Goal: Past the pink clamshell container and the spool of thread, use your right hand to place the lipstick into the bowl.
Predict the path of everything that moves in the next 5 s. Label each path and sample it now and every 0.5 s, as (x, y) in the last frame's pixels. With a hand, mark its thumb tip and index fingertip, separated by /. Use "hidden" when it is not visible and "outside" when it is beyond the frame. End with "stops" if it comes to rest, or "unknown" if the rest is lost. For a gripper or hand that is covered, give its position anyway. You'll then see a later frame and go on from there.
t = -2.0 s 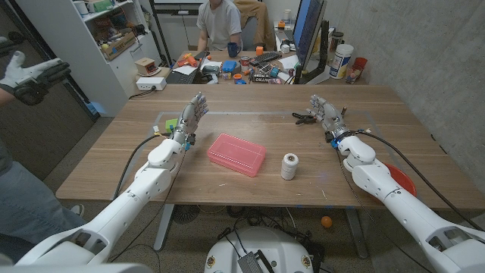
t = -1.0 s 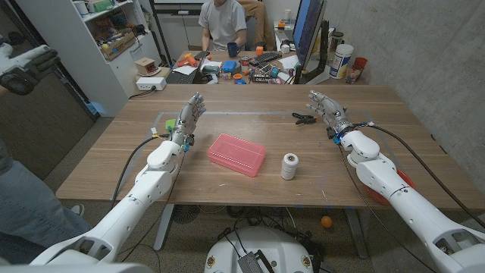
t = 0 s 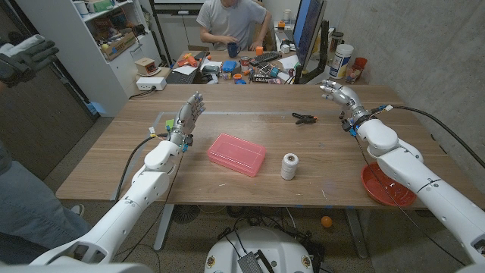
left robot hand: (197, 93)/(202, 96) (199, 94)/(203, 98) (201, 96)/(205, 100) (203, 97)/(207, 101) (204, 99)/(208, 103) (205, 100)/(209, 104) (205, 102)/(209, 105) stops
right robot hand: (322, 96)/(322, 81) (328, 93)/(326, 79) (329, 89)/(329, 77) (331, 90)/(331, 78) (333, 92)/(332, 80) (334, 93)/(333, 81) (336, 95)/(333, 83) (337, 96)/(335, 85) (338, 99)/(336, 88) (339, 101)/(336, 92) (340, 103)/(337, 96)
gloved human hand: (9, 46)/(42, 36) (12, 49)/(43, 38) (16, 50)/(49, 41) (21, 51)/(56, 44) (34, 51)/(65, 47) (47, 51)/(74, 50) (55, 52)/(80, 52) (64, 56)/(89, 57) (70, 61)/(95, 62) (76, 64)/(101, 67) (80, 69)/(105, 72)

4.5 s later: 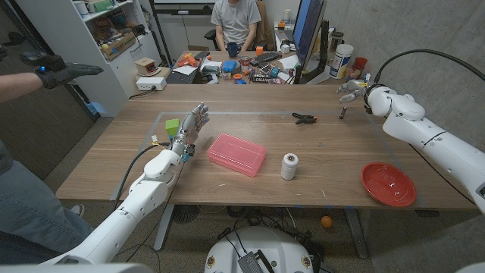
small dark lipstick tube: (343, 112) (343, 112) (343, 112) (343, 112) (343, 112) (343, 112) (343, 111) (346, 107) (350, 106) (354, 105) (358, 105)
right robot hand: (339, 101)/(336, 92) (340, 103)/(337, 96) (341, 106)/(338, 99) (341, 108)/(339, 103) (342, 110)/(339, 106) (343, 111)/(341, 107) (343, 111)/(341, 108) (346, 107)/(343, 104) (350, 106)/(348, 103) (354, 106)/(352, 102) (358, 106)/(356, 102)
gloved human hand: (76, 64)/(101, 67) (80, 69)/(105, 72) (84, 74)/(108, 77) (88, 78)/(112, 82) (92, 86)/(113, 90) (92, 89)/(111, 95) (89, 86)/(108, 91) (80, 80)/(99, 86) (63, 79)/(83, 85) (47, 78)/(67, 84) (30, 80)/(49, 85)

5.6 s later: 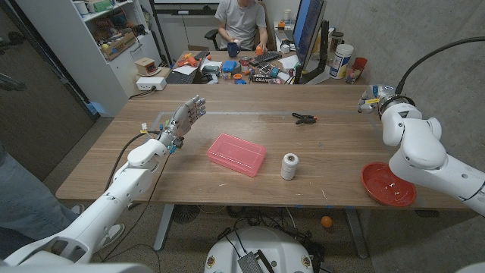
small dark lipstick tube: (361, 106) (372, 114) (384, 124) (386, 135) (387, 147) (389, 159) (387, 170) (384, 177) (382, 182) stops
left robot hand: (198, 96)/(205, 99) (199, 95)/(207, 98) (203, 94)/(211, 98) (206, 94)/(214, 98) (210, 95)/(217, 98) (213, 95)/(221, 98) (214, 96)/(221, 100) (213, 98)/(220, 102) stops
right robot hand: (361, 108)/(359, 103) (372, 116)/(370, 111) (384, 126)/(382, 121) (386, 137)/(383, 133) (388, 149)/(384, 145) (390, 160)/(385, 157) (388, 171)/(383, 169) (385, 178)/(381, 176) (384, 182)/(379, 180) (383, 183)/(378, 179) (383, 182)/(380, 175)
gloved human hand: (9, 83)/(26, 88) (3, 91)/(17, 94) outside outside outside outside outside outside outside outside outside

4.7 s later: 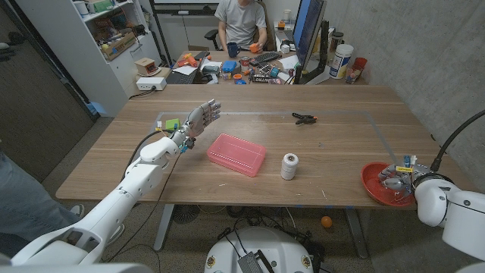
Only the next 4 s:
small dark lipstick tube: (382, 183) (384, 184) (380, 187) (375, 190) (375, 190) hidden hidden hidden (375, 190)
left robot hand: (214, 100)/(221, 104) (214, 100)/(221, 105) (215, 100)/(222, 105) (216, 100)/(222, 105) (216, 102)/(222, 106) (210, 101)/(217, 104) (203, 99)/(210, 101) (194, 96)/(202, 97) (189, 94)/(198, 95)
right robot hand: (383, 183)/(379, 177) (383, 182)/(380, 174) (382, 181)/(380, 172) (381, 180)/(380, 170) (373, 155)/(372, 149) (347, 125)/(347, 119) (323, 101)/(324, 94) (306, 92)/(310, 84) (299, 90)/(302, 83)

